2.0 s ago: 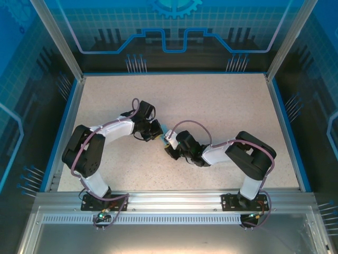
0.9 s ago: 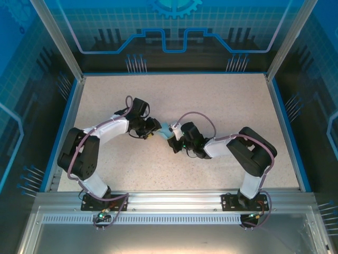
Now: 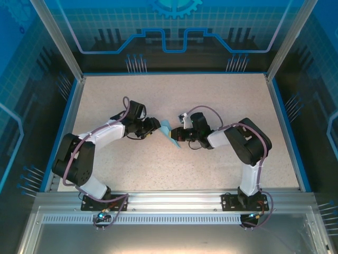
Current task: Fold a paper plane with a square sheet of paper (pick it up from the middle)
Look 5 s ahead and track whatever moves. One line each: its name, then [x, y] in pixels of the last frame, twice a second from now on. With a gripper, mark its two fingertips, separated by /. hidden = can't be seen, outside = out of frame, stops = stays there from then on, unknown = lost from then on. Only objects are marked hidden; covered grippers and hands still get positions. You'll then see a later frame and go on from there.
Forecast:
robot's left gripper: [151, 133]/[159, 128] [156, 135]/[162, 131] [161, 132]/[165, 130] [165, 132]/[168, 131] [166, 131]/[169, 130] [166, 133]/[168, 132] stops
robot's right gripper: [169, 134]/[169, 134] [173, 134]/[174, 134] [173, 135]/[173, 135] [173, 135]/[173, 135] [173, 135]/[173, 135] [173, 135]/[173, 135] [173, 135]/[173, 135] [173, 135]/[173, 135] [175, 135]/[176, 136] [176, 136]/[177, 137] [176, 139]/[177, 139]

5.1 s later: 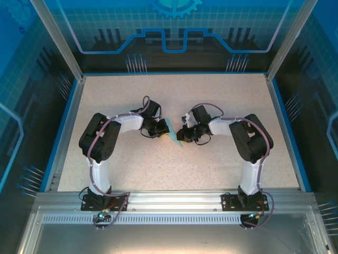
robot's left gripper: [166, 134]/[168, 133] [167, 131]/[169, 130] [167, 130]/[169, 129] [165, 129]/[166, 128] [164, 127]/[165, 127] [163, 126]/[165, 125] [153, 115]/[155, 114] [162, 123]/[164, 122] [165, 128]/[167, 128] stops

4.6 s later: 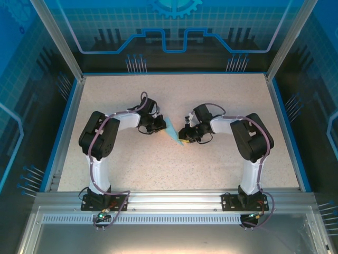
robot's left gripper: [164, 129]/[165, 128] [164, 129]/[165, 128] [164, 129]/[165, 128] [165, 128]/[168, 127] [169, 131]/[172, 129] stops
robot's right gripper: [178, 139]/[180, 140] [178, 141]/[180, 141] [179, 142]/[179, 142] [178, 142]/[178, 142] [178, 141]/[178, 141] [178, 141]/[178, 141] [178, 140]/[179, 141] [180, 136]/[182, 137] [171, 136]/[172, 137] [173, 139]/[174, 139] [174, 139]/[175, 139]

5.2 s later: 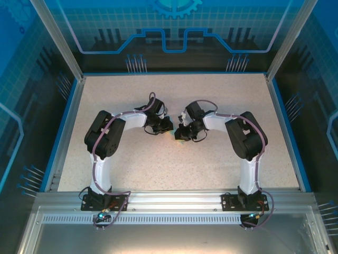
robot's right gripper: [175, 140]/[176, 140] [179, 140]/[181, 140] [178, 141]/[180, 142] [179, 142]/[181, 142] [180, 143]/[181, 143] [176, 134]/[177, 135] [176, 139]/[177, 139] [181, 145]/[182, 145] [176, 140]/[177, 140] [179, 144]/[180, 144] [179, 143]/[180, 144]

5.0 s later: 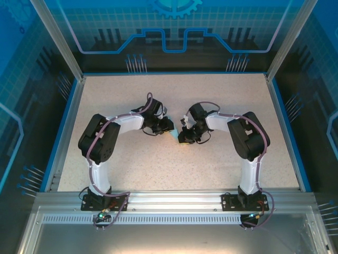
light blue folded paper plane: [170, 128] [170, 128] [170, 128] [170, 128] [169, 128] [169, 128] [169, 127] [170, 126] [171, 126] [172, 124] [180, 123]
robot's left gripper: [170, 131]/[173, 129] [176, 136]/[177, 135] [175, 136]/[176, 135] [175, 135]/[175, 135] [174, 135]/[175, 134] [165, 123]/[167, 122] [152, 116]/[157, 113] [154, 120]/[165, 117] [164, 126]/[175, 125] [164, 128]/[166, 128] [174, 117]/[174, 117]
robot's right gripper: [179, 143]/[180, 144] [179, 143]/[180, 144] [178, 140]/[180, 140] [177, 139]/[178, 140] [178, 141]/[179, 141] [178, 141]/[179, 141] [176, 139]/[179, 140] [187, 122]/[197, 125] [197, 128]/[209, 132] [197, 128]/[209, 133] [198, 123]/[209, 128]

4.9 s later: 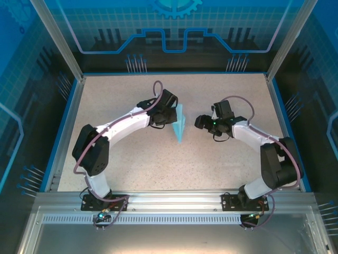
light blue folded paper plane: [178, 122] [186, 130] [183, 134] stops
robot's left gripper: [170, 118]/[171, 118] [179, 127]/[179, 127] [176, 132]/[177, 132] [175, 134]/[175, 134] [175, 134]/[175, 134] [175, 134]/[175, 134] [175, 134]/[175, 134] [175, 134]/[175, 134] [172, 136]/[175, 135] [156, 125]/[160, 123] [154, 128]/[159, 125]
robot's right gripper: [197, 124]/[208, 129] [198, 125]/[211, 130] [184, 133]/[195, 134] [179, 136]/[189, 136] [179, 137]/[188, 136] [179, 136]/[188, 135] [178, 138]/[186, 137] [180, 142]/[186, 141] stops

